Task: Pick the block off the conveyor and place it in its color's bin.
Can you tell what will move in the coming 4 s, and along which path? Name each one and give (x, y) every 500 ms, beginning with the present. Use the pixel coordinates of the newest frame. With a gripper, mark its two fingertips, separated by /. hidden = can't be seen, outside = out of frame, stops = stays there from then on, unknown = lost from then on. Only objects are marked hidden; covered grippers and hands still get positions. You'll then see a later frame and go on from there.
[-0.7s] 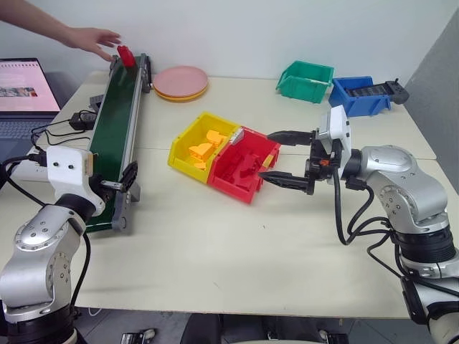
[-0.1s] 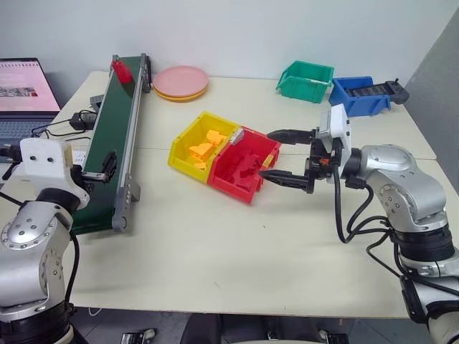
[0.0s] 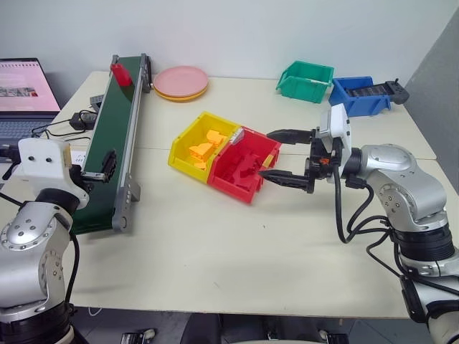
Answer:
red block: (121, 75) (117, 91) (112, 109) (105, 131) (97, 158) (93, 169) (166, 131) (231, 139) (242, 165)
left gripper: (64, 149)/(113, 150) (55, 154)/(105, 155) (57, 157)/(106, 158) (68, 158)/(114, 159) (74, 159)/(112, 161) (82, 159)/(110, 160) (169, 120)/(188, 126) (241, 128)/(253, 136) (253, 132)/(269, 149)
right gripper: (266, 135)/(258, 173) (266, 135)/(258, 174) (264, 141)/(257, 181) (262, 151)/(257, 192) (263, 156)/(259, 196) (263, 156)/(259, 197) (280, 149)/(273, 190) (307, 155)/(294, 194) (314, 160)/(299, 199)

